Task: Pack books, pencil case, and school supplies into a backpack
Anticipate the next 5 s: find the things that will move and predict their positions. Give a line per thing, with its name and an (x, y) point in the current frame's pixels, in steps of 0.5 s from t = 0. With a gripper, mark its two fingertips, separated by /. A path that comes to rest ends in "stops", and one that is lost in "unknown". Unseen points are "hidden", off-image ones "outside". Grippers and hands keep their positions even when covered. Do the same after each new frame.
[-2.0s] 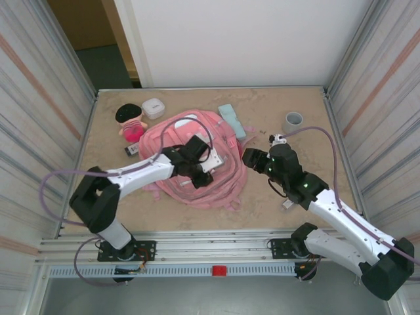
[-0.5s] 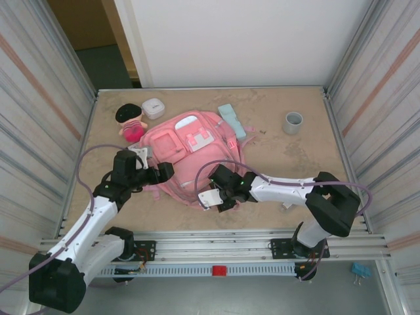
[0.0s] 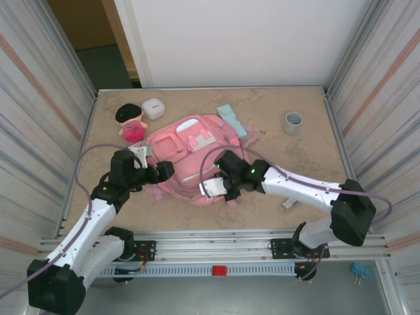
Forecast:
pink backpack: (195, 158) (198, 146) (197, 144) (197, 144) (196, 140) (197, 142) (197, 143) (198, 144) (202, 145) (206, 146) (208, 148)
robot's left gripper: (160, 168)/(174, 165) (157, 161)/(170, 159) (161, 175)/(170, 174) (166, 177)/(174, 177) (177, 170)/(177, 170) (193, 168)/(194, 169) (208, 172)/(210, 174) (187, 159)/(197, 181) (188, 152)/(196, 175) (201, 164)/(201, 165) (209, 167)/(209, 168)
robot's right gripper: (216, 190)/(215, 187) (226, 163)/(226, 160) (227, 158)/(226, 156) (225, 158)/(225, 156) (224, 153)/(224, 151) (219, 153)/(220, 150) (222, 158)/(223, 156) (225, 161)/(225, 159) (225, 165)/(225, 163) (228, 166)/(229, 154) (218, 172)/(228, 168)

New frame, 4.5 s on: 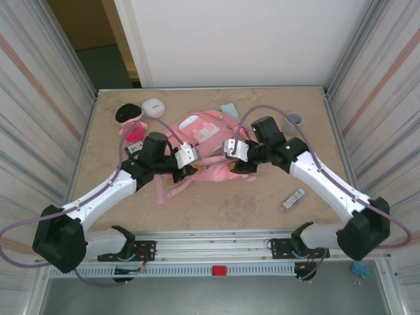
pink backpack: (206, 146) (208, 148) (210, 149) (212, 150) (212, 150) (208, 152) (204, 155) (200, 160) (210, 159) (216, 159) (214, 159)
light blue pencil case: (233, 121) (233, 120) (233, 120) (233, 119) (233, 119) (233, 119) (232, 119) (232, 119) (254, 119) (268, 119) (267, 120)
robot's left gripper: (201, 164)/(201, 165) (208, 167)/(209, 168) (211, 168)/(211, 169) (211, 168)/(212, 169) (211, 168)/(212, 168) (208, 170)/(208, 171) (195, 168)/(203, 177) (168, 185)/(180, 184) (173, 163)/(186, 160) (167, 176)/(177, 167) (182, 187)/(187, 181)
robot's right gripper: (228, 166)/(229, 155) (219, 172)/(228, 167) (211, 170)/(220, 170) (216, 167)/(223, 168) (220, 168)/(222, 168) (232, 165)/(233, 165) (236, 180)/(236, 180) (228, 195)/(229, 194) (207, 204)/(208, 203) (193, 200)/(193, 200) (192, 200)/(193, 200)

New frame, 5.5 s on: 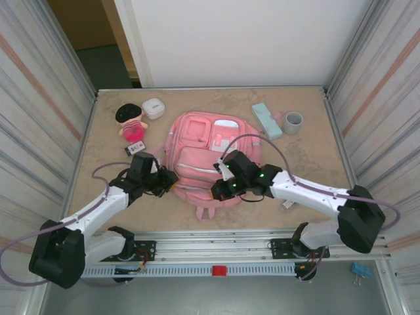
robot's left gripper: (178, 180)/(178, 179) (166, 182)/(170, 179) (172, 175)/(183, 182) (187, 186)/(189, 202) (194, 197)/(194, 199) (195, 196)/(195, 196) (195, 196)/(195, 196) (195, 187)/(196, 199) (200, 187)/(200, 188) (197, 182)/(197, 183) (190, 183)/(190, 183)
robot's right gripper: (211, 194)/(212, 194) (229, 193)/(229, 193) (218, 199)/(224, 198) (210, 195)/(217, 195) (210, 197)/(217, 201) (207, 199)/(213, 202) (204, 202)/(207, 203) (207, 197)/(207, 198) (219, 185)/(219, 185) (232, 175)/(232, 175) (244, 165)/(244, 165)

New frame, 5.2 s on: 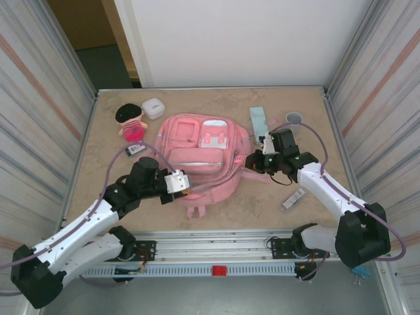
pink backpack: (203, 158) (199, 159) (199, 159) (198, 159) (198, 160) (198, 163) (198, 165) (198, 165) (199, 165) (197, 166) (193, 170)
light blue pencil case: (259, 125) (259, 125) (259, 125) (257, 127) (256, 128) (256, 129) (256, 129) (256, 129) (256, 129) (253, 129) (246, 130)
robot's left gripper: (187, 178)/(189, 187) (204, 170)/(210, 190) (209, 176)/(210, 181) (202, 175)/(202, 175) (201, 174)/(201, 174) (198, 171)/(198, 172) (183, 152)/(193, 169) (179, 167)/(181, 189) (182, 175)/(182, 188) (190, 176)/(191, 176) (189, 178)/(190, 178)
robot's right gripper: (244, 163)/(244, 164) (234, 164)/(235, 165) (235, 165)/(235, 165) (245, 159)/(245, 159) (244, 153)/(245, 153) (256, 157)/(256, 157) (249, 154)/(258, 158) (237, 164)/(246, 169) (230, 173)/(239, 179) (225, 176)/(234, 183) (220, 165)/(228, 171)

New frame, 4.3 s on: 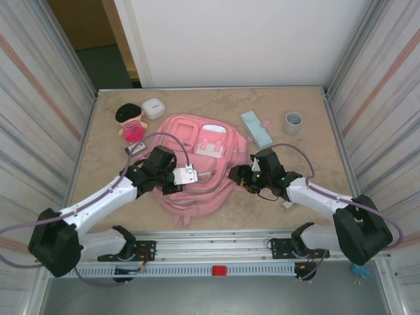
pink backpack: (199, 165) (195, 168) (190, 172) (188, 175) (188, 178) (188, 180) stops
light blue pencil case: (256, 129) (249, 130) (241, 130) (237, 130) stops
robot's left gripper: (185, 178)/(185, 178) (190, 176)/(191, 177) (188, 178)/(189, 178) (189, 181)/(190, 181) (186, 186)/(186, 187) (184, 190)/(184, 190) (184, 189)/(184, 190) (181, 193)/(181, 193) (180, 192)/(180, 192) stops
robot's right gripper: (228, 176)/(237, 183) (220, 168)/(229, 175) (228, 157)/(238, 162) (239, 152)/(251, 152) (240, 146)/(252, 146) (248, 142)/(262, 144) (243, 152)/(256, 150) (222, 163)/(227, 157) (217, 167)/(219, 161) (219, 170)/(220, 167) (219, 171)/(219, 170)

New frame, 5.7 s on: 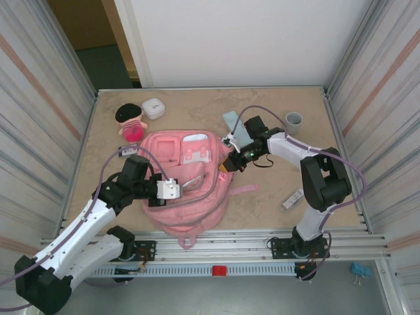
pink backpack: (187, 182) (187, 182) (187, 182) (189, 177) (191, 170) (193, 166) stops
light blue pencil case: (238, 129) (238, 129) (238, 129) (239, 127) (241, 124) stops
robot's left gripper: (179, 190)/(179, 190) (179, 189)/(179, 189) (178, 189)/(178, 189) (179, 183)/(179, 183) (184, 172)/(185, 173) (190, 169)/(190, 169) (192, 168)/(192, 169) (194, 171)/(194, 171) (192, 163)/(198, 173) (196, 191)/(208, 193) (201, 189)/(208, 190)
robot's right gripper: (219, 168)/(219, 168) (219, 172)/(220, 168) (220, 171)/(220, 171) (222, 169)/(222, 168) (219, 179)/(219, 179) (209, 183)/(209, 183) (215, 175)/(224, 179) (216, 164)/(222, 171) (215, 168)/(216, 168) stops

